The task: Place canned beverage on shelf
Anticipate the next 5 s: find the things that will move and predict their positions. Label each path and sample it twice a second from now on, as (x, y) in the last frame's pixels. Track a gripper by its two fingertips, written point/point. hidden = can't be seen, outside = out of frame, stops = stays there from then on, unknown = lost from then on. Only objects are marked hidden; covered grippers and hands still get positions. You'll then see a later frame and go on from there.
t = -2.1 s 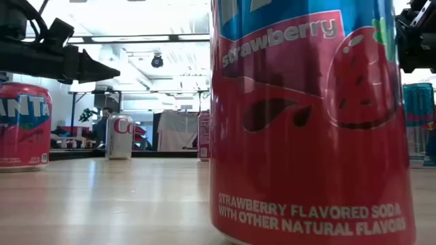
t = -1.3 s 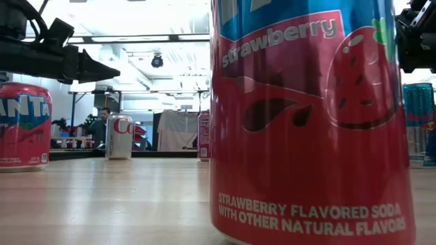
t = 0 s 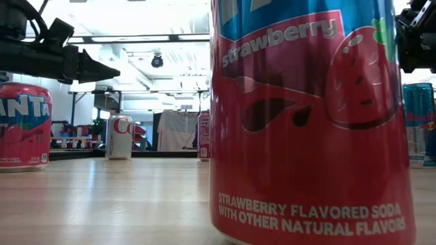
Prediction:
robot's right gripper: (351, 66)/(350, 69) (344, 67)/(343, 69) (343, 26)/(343, 28) (374, 56)/(376, 57) (386, 59)/(388, 60) (390, 59)/(392, 60) (393, 57)/(395, 58) (395, 60)/(397, 61) (401, 68)/(403, 69) (406, 72)/(427, 73) (408, 88)/outside

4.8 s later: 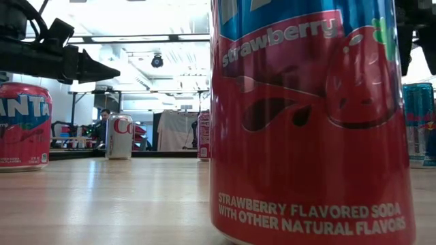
slim blue Red Bull can: (421, 125) (421, 125) (421, 125) (421, 125) (413, 110) (403, 76) hidden hidden hidden hidden hidden
robot's right gripper: (411, 85)/outside (398, 96)/(431, 95) (401, 109)/outside (401, 116)/(429, 117) (398, 110)/(419, 113) (378, 50)/(393, 56) (342, 45)/(352, 47) (346, 56)/(357, 57) (331, 75)/(344, 75) (321, 76)/(335, 77) (319, 76)/(338, 78)

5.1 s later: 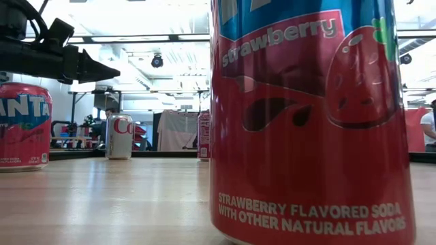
robot's right gripper: (317, 76)/(339, 78) (335, 68)/(369, 72) (326, 87)/(357, 97) (323, 90)/(359, 94) (321, 82)/(354, 83) (318, 68)/(350, 67) (321, 80)/(353, 78) (323, 76)/(354, 74) (322, 83)/(352, 80) (319, 84)/(348, 79) (315, 87)/(344, 84)

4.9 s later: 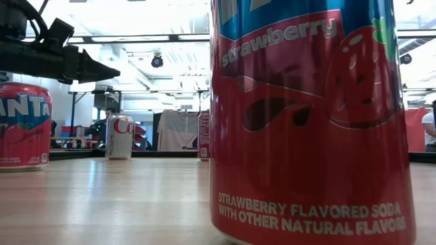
robot's right gripper: (315, 86)/(345, 82) (312, 92)/(340, 89) (312, 94)/(337, 92) (317, 95)/(332, 94) (329, 91)/(345, 90) (339, 92)/(354, 90) (337, 94)/(353, 93) (335, 94)/(354, 93) (335, 98)/(357, 96) (338, 89)/(362, 88) (349, 91)/(379, 94)

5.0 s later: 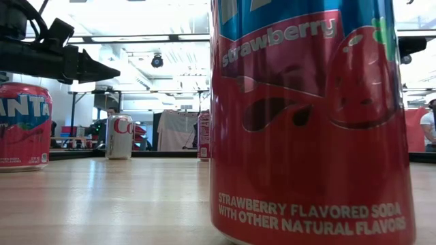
robot's right gripper: (349, 91)/(379, 94) (337, 80)/(363, 89) (305, 60)/(316, 71) (268, 75)/(284, 85) (256, 82)/(283, 96) (261, 104)/(287, 116) (262, 108)/(280, 117) (268, 105)/(285, 112) (278, 107)/(293, 111) (277, 121)/(295, 125) (274, 123)/(295, 126)

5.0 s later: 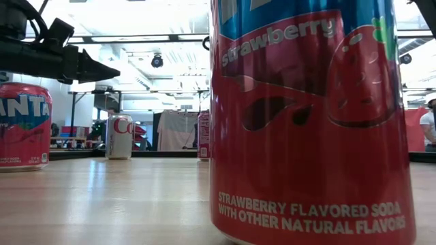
robot's right gripper: (274, 123)/(295, 126) (280, 111)/(305, 113) (287, 92)/(321, 95) (284, 122)/(319, 126) (279, 137)/(313, 140) (277, 150)/(309, 155) (272, 139)/(304, 142) (271, 136)/(303, 140) (267, 134)/(298, 138) (271, 140)/(295, 143) (264, 132)/(288, 135)

